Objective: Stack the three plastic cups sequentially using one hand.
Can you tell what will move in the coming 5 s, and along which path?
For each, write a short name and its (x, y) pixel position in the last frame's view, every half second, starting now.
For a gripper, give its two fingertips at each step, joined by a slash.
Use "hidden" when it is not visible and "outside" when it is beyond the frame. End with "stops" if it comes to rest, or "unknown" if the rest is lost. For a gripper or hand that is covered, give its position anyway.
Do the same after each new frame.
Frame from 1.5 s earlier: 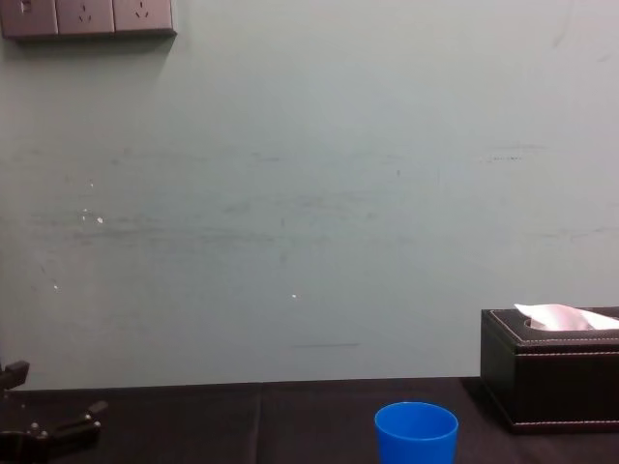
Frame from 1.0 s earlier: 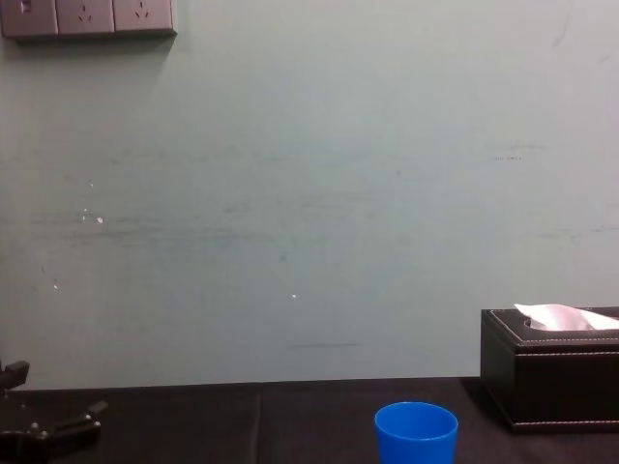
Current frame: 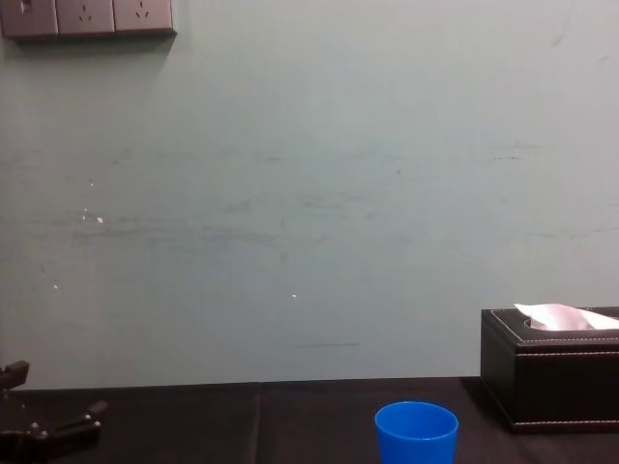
yellow-green plastic cup: hidden hidden hidden hidden hidden (577, 372) (510, 343) (462, 346) (442, 351) (423, 357) (416, 368)
right gripper: outside outside outside outside outside (541, 373)/(582, 337) (471, 344)/(515, 313) (424, 346)/(469, 316) (406, 352)/(450, 321) (388, 358)/(431, 327) (382, 367)/(424, 336)

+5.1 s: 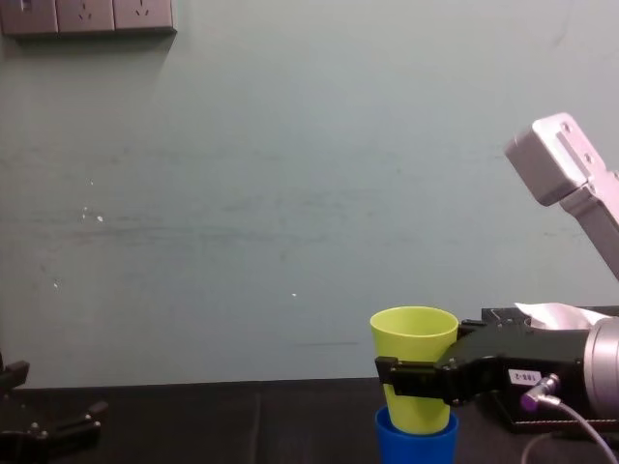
yellow-green plastic cup: (415, 370) (416, 395) (416, 419) (417, 444) stops
right gripper: (381, 369)/(424, 338) (379, 380)/(428, 345) (377, 391)/(433, 351) (375, 401)/(437, 358) (375, 401)/(437, 357) (410, 377)/(471, 332) (485, 430)/(535, 371) outside outside outside outside

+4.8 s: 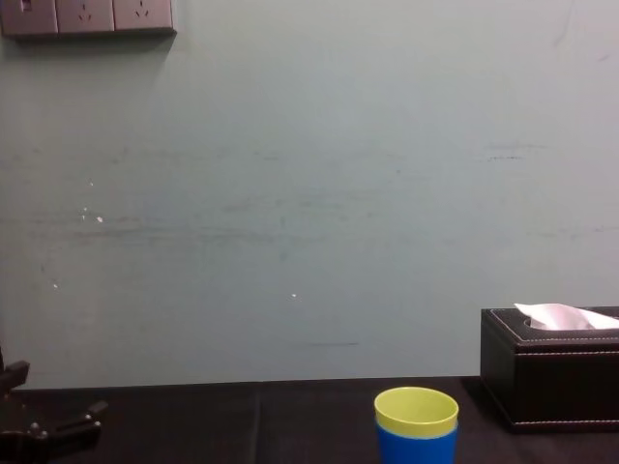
purple plastic cup: hidden hidden hidden hidden hidden (420, 440) (467, 384) (499, 338) (468, 335) (441, 336) (429, 347)
right gripper: outside outside outside outside outside outside outside (476, 335)/(517, 305) (445, 333)/(484, 304) (417, 333)/(456, 305) (406, 344)/(445, 315)

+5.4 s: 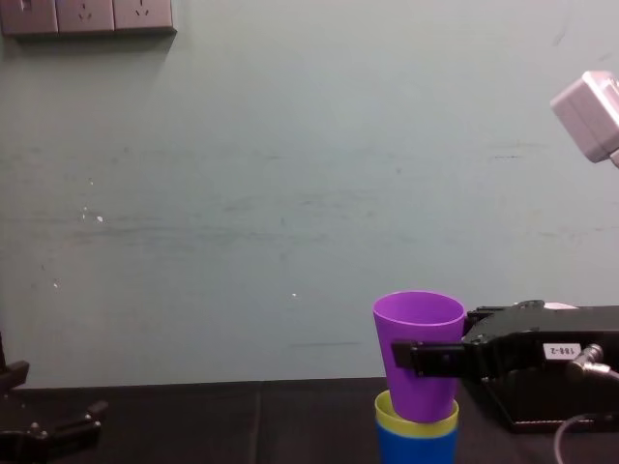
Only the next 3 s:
purple plastic cup: (420, 356) (417, 365) (416, 378) (417, 394) (417, 425) (417, 432) (417, 432)
right gripper: (397, 353)/(436, 323) (394, 362)/(433, 333) (393, 375)/(432, 344) (391, 379)/(439, 346) (389, 380)/(446, 345) (438, 380)/(499, 347) (500, 380)/(563, 350)

